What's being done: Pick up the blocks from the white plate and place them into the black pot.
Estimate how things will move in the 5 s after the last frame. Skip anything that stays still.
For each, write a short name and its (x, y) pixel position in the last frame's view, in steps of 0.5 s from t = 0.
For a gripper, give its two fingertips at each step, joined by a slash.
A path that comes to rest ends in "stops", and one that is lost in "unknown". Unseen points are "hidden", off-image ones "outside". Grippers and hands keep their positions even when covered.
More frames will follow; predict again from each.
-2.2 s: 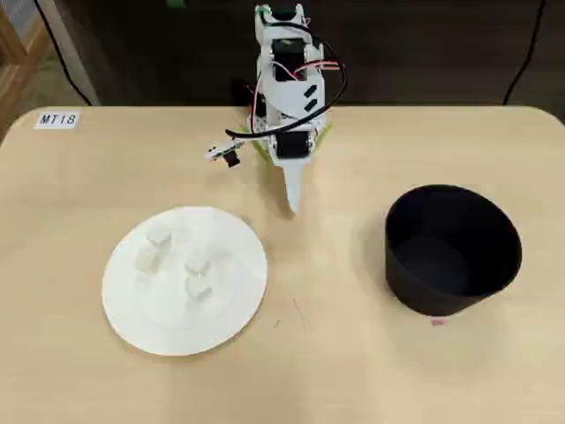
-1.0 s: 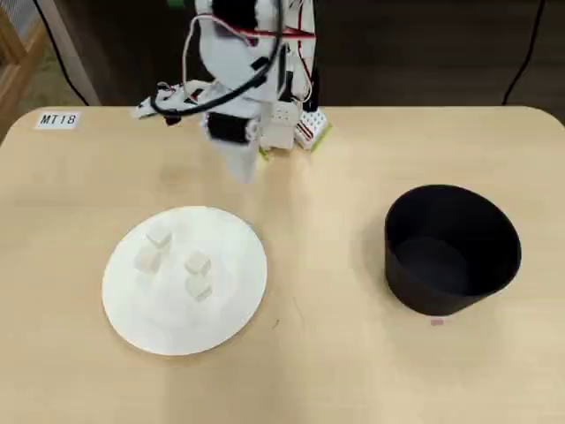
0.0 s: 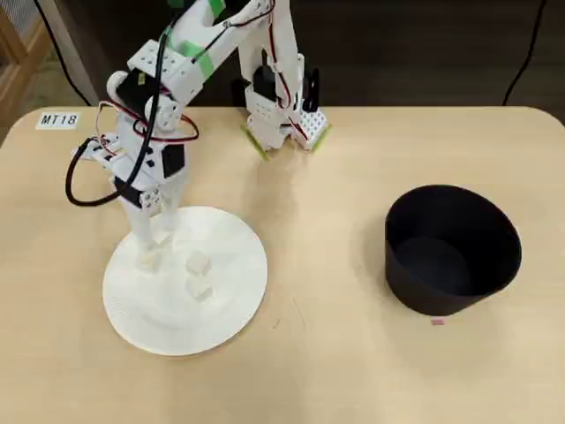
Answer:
white cube block: (148, 260) (148, 260) (148, 260) (182, 250) (216, 240) (250, 230) (434, 217) (450, 245) (428, 286) stops
gripper: (161, 229)/(148, 238) (161, 245)/(139, 265) (150, 252)/(126, 273) (144, 264)/(128, 278) (148, 269)/(137, 277) (252, 236)/(246, 240) (449, 217)/(457, 217) (444, 234)/(467, 236) (363, 231)/(363, 231) (195, 205)/(195, 205) (179, 216)/(142, 233)

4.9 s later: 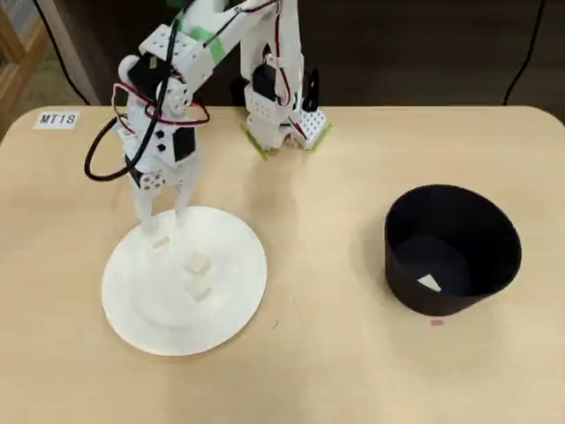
white cube block: (159, 237) (159, 237) (159, 238) (192, 253) (375, 223) (467, 223) (451, 259) (424, 252) stops
gripper: (174, 216)/(151, 225) (180, 220)/(143, 243) (165, 228)/(153, 235) (147, 257)/(134, 263) (408, 227)/(416, 226) (464, 212)/(475, 209) (443, 225)/(468, 220) (309, 226)/(309, 226) (219, 218)/(219, 218) (214, 215)/(195, 238) (208, 230)/(184, 266)

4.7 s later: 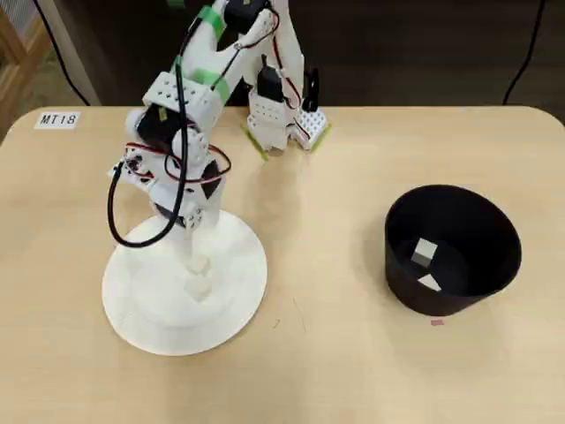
white cube block: (198, 264) (198, 264) (199, 264) (197, 264) (220, 257) (430, 213) (469, 243) (465, 260) (463, 267) stops
gripper: (214, 218)/(193, 244) (210, 231)/(186, 268) (210, 243)/(188, 276) (206, 251)/(198, 262) (212, 254)/(204, 260) (451, 205)/(464, 204) (463, 228)/(482, 226) (348, 243)/(348, 244) (224, 244)/(224, 244) (213, 270)/(213, 270) (202, 276)/(192, 303)

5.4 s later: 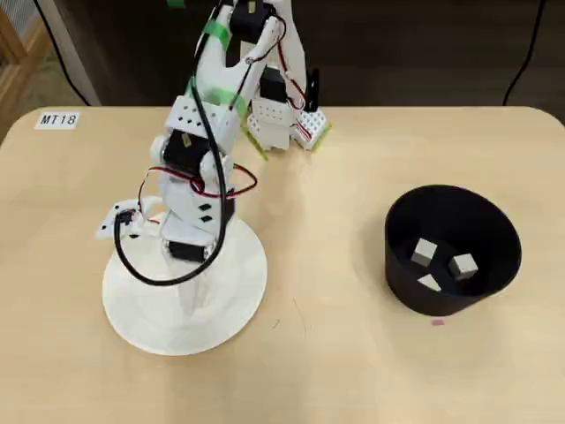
white cube block: (194, 296) (195, 293) (214, 288) (277, 284) (361, 284) (446, 284) (461, 290) stops
gripper: (203, 274)/(189, 310) (201, 282)/(190, 309) (193, 285)/(188, 297) (356, 259)/(364, 258) (464, 216)/(475, 212) (454, 220)/(490, 206) (416, 218)/(416, 218) (284, 190)/(284, 190) (286, 206)/(286, 206) stops

